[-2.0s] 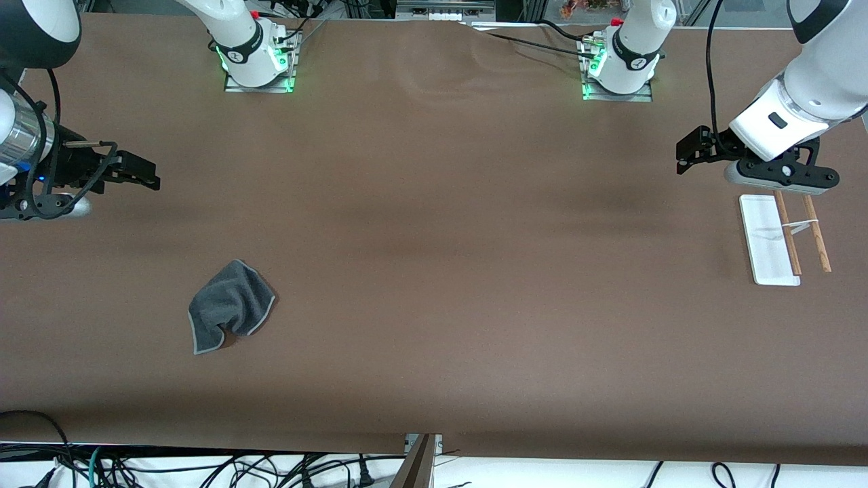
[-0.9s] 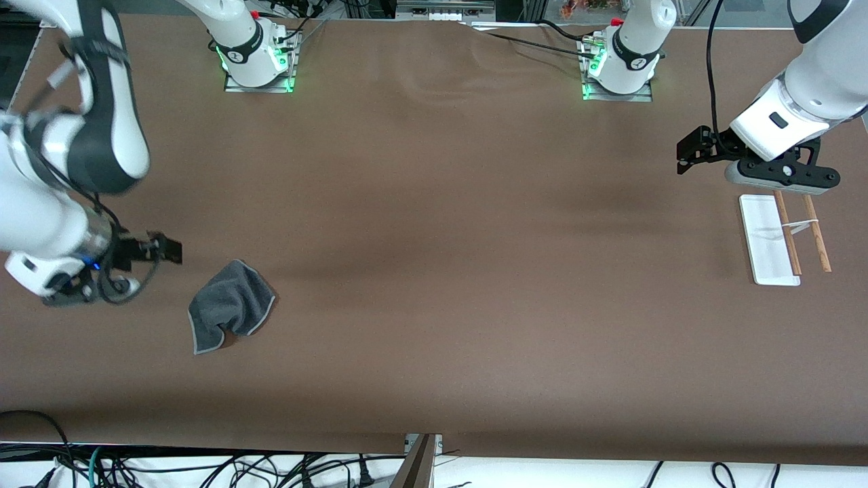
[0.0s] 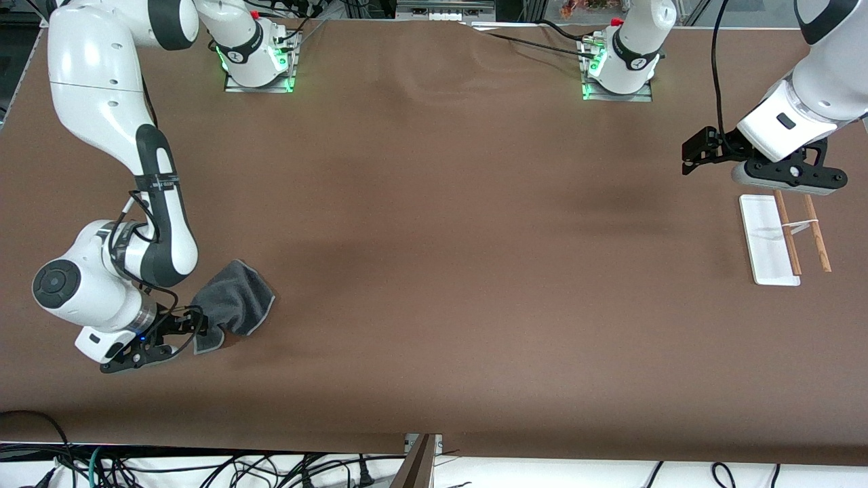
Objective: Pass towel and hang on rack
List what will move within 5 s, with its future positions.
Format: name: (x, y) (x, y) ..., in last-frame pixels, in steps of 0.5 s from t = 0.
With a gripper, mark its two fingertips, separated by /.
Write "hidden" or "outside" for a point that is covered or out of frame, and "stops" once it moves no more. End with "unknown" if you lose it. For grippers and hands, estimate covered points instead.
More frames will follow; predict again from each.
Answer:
grey and pink towel: (231, 305) (231, 305) (231, 305) (231, 305) (231, 304) (235, 302) (240, 298) (285, 293) (396, 251) (470, 246) (492, 238)
robot's left gripper: (686, 170)/(739, 177) (687, 170)/(739, 177) (687, 170)/(739, 177) (687, 170)/(739, 177) (687, 170)/(739, 177) (687, 170)/(740, 177) (687, 170)/(739, 177) (680, 178)/(731, 186) (635, 188)/(676, 200) (597, 192)/(624, 220) (582, 195)/(592, 239)
robot's right gripper: (162, 341)/(201, 332) (166, 349)/(203, 340) (180, 346)/(209, 339) (186, 349)/(212, 343) (200, 350)/(206, 348) (207, 341)/(207, 341) (215, 313)/(216, 313) (269, 275)/(270, 275) (367, 241)/(368, 242) (473, 216)/(473, 217) (530, 197)/(530, 199)

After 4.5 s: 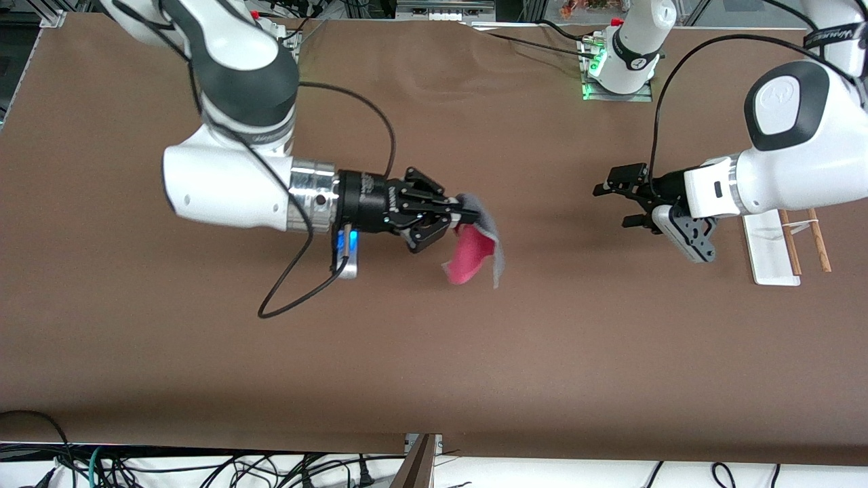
grey and pink towel: (473, 245) (493, 238) (512, 230) (528, 224) (532, 221) (532, 218) (531, 232) (530, 247) (581, 252) (649, 254) (739, 241)
robot's left gripper: (595, 192)/(621, 221) (582, 196)/(592, 241) (581, 239)/(585, 286) (540, 225)/(538, 273) (530, 217)/(526, 252) (525, 233)/(525, 235) (526, 233)/(525, 235) (533, 236)/(533, 238) (584, 245)/(584, 247) (674, 248)/(674, 249) (778, 218)/(778, 219)
robot's right gripper: (476, 215)/(476, 216) (531, 197)/(531, 198) (538, 196)/(538, 197) (542, 194)/(543, 195) (543, 193)/(543, 195) (544, 194)/(544, 195) (542, 186)/(543, 207) (501, 209)/(500, 258) (408, 243)/(414, 288) (304, 205)/(325, 236) (224, 172)/(265, 178)

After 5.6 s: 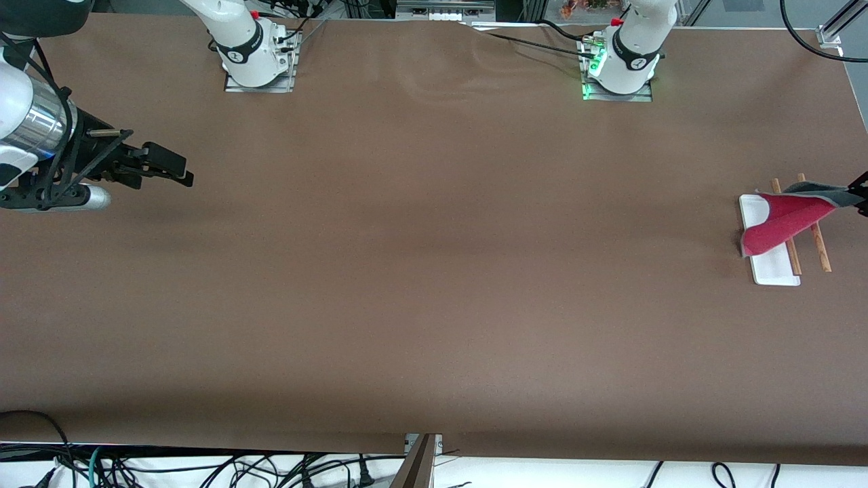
robot's left gripper: (838, 195)/(839, 196) (851, 210)/(852, 211) (850, 223)/(850, 224) (840, 222)/(845, 230) (831, 211)/(850, 239) (849, 208)/outside outside (844, 211)/outside (742, 221)/(788, 241) (707, 198)/(759, 204) (699, 185)/(752, 186)
robot's right gripper: (141, 184)/(188, 181) (125, 173)/(176, 171) (123, 166)/(175, 164) (114, 168)/(168, 167) (116, 174)/(170, 172) (106, 178)/(162, 176) stops

